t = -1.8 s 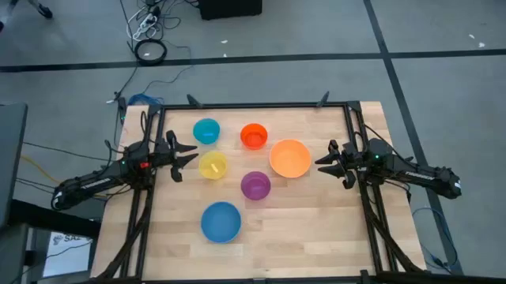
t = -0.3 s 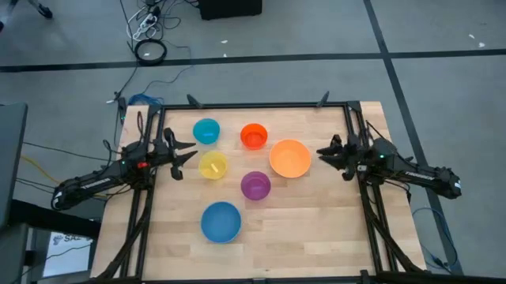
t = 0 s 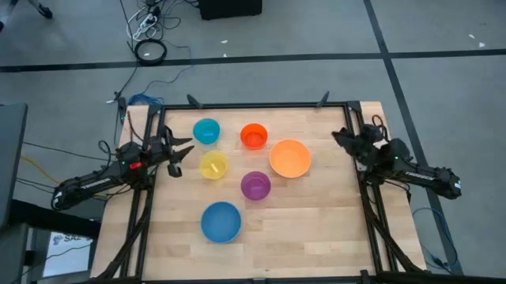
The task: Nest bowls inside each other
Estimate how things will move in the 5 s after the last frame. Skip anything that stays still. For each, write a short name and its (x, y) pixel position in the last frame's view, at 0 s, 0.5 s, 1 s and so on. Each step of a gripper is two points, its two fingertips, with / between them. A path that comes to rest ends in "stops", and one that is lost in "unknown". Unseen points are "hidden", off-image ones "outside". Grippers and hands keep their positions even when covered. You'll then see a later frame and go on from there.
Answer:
robot's left gripper: (192, 139)/(193, 146) (185, 132)/(183, 134) (208, 109)/(208, 112) (207, 98)/(205, 102) (203, 95)/(202, 99) (208, 109)/(209, 111) (186, 103)/(189, 106) (178, 119)/(182, 122) (174, 119)/(177, 123) stops
robot's right gripper: (338, 135)/(334, 132) (333, 123)/(330, 119) (288, 109)/(290, 105) (279, 97)/(278, 93) (280, 89)/(280, 85) (277, 99)/(279, 96) (247, 161)/(249, 158) (225, 186)/(228, 181) (230, 208)/(234, 200) (231, 212)/(236, 203) (230, 202)/(231, 201)

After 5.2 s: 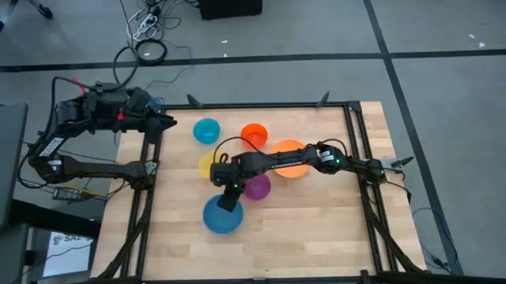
large blue bowl: (223, 214) (224, 190) (264, 164) (289, 151) (290, 156) stops
robot's left gripper: (173, 118)/(177, 122) (172, 114)/(176, 118) (178, 112)/(182, 116) (177, 110)/(182, 113) (177, 109)/(182, 113) (176, 107)/(181, 111) (179, 108)/(184, 111) (185, 109)/(190, 113) stops
robot's right gripper: (229, 198)/(229, 198) (233, 173)/(233, 173) (282, 129)/(282, 129) (297, 140)/(297, 140) (296, 144)/(300, 140) (301, 139)/(307, 135) (269, 156)/(274, 152) (260, 196)/(261, 190) (262, 203)/(262, 196) (262, 202)/(262, 198) (257, 178)/(257, 178)

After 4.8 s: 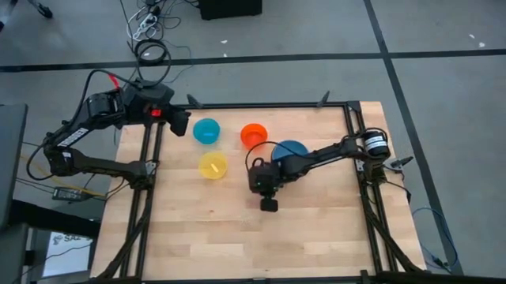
purple bowl: hidden (281, 138) (290, 152) (291, 159) stops
yellow bowl: (213, 165) (213, 165) (213, 165) (213, 165) (213, 165) (213, 165) hidden hidden (236, 157) (272, 144) (285, 151)
robot's left gripper: (185, 110)/(191, 113) (185, 109)/(190, 113) (185, 109)/(190, 113) (185, 109)/(190, 113) (178, 118)/(184, 122) (194, 171)/(194, 178) (212, 174)/(210, 181) (213, 177)/(212, 183) (227, 177)/(227, 177) (273, 153)/(273, 153) (285, 167)/(285, 168)
robot's right gripper: (259, 194)/(259, 194) (273, 154)/(273, 154) (278, 161)/(279, 160) (277, 167)/(280, 163) (282, 141)/(286, 137) (307, 121)/(311, 119) (290, 139)/(294, 136) (287, 145)/(291, 142) (287, 145)/(291, 142) (299, 139)/(302, 137) (310, 133)/(313, 132)

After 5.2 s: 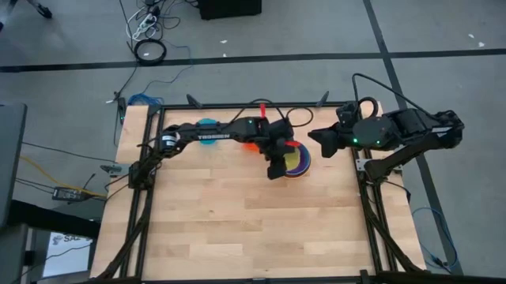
small red-orange bowl: (254, 136) (254, 136) (254, 136) (254, 136) (254, 136) (252, 136) (259, 137) (276, 140) (287, 145) (290, 151) (291, 158)
robot's left gripper: (286, 167)/(287, 169) (276, 154)/(276, 157) (247, 137)/(247, 140) (247, 139)/(247, 146) (253, 138)/(250, 146) (246, 144)/(244, 151) (243, 147)/(243, 147) (283, 160)/(283, 161) (285, 160)/(285, 160) (291, 153)/(290, 159) (267, 140)/(266, 148)

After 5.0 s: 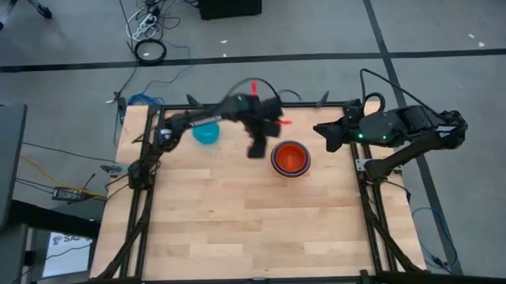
small teal bowl: (206, 131) (206, 131) (206, 131) (206, 131) (206, 131) (206, 130) (210, 132) (247, 135) (284, 138) (288, 150) (290, 155)
robot's left gripper: (267, 140)/(266, 148) (227, 102)/(229, 109) (201, 124)/(203, 129) (205, 133)/(204, 140) (209, 134)/(208, 140) (211, 133)/(210, 140) (211, 140)/(211, 145) (250, 123)/(250, 123) (285, 152)/(285, 152) (294, 158)/(294, 160) (295, 158)/(295, 160)

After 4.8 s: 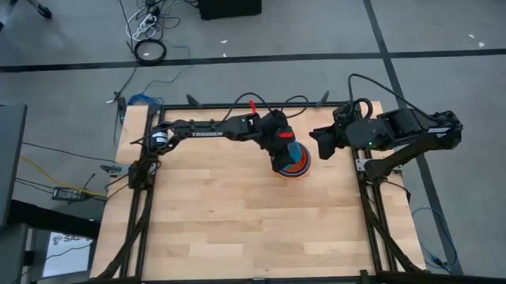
robot's left gripper: (295, 160)/(296, 162) (294, 157)/(295, 159) (290, 157)/(292, 163) (275, 134)/(274, 140) (240, 107)/(237, 114) (141, 96)/(132, 109) (149, 122)/(142, 133) (177, 148)/(171, 157) (183, 166)/(177, 173) (191, 167)/(185, 174) (199, 172)/(195, 179)
robot's right gripper: (310, 134)/(314, 131) (310, 134)/(314, 131) (310, 134)/(314, 131) (305, 128)/(308, 125) (307, 112)/(305, 105) (350, 93)/(347, 85) (376, 94)/(374, 87) (351, 119)/(349, 112) (333, 146)/(330, 141) (337, 160)/(334, 154) (317, 167)/(316, 163)

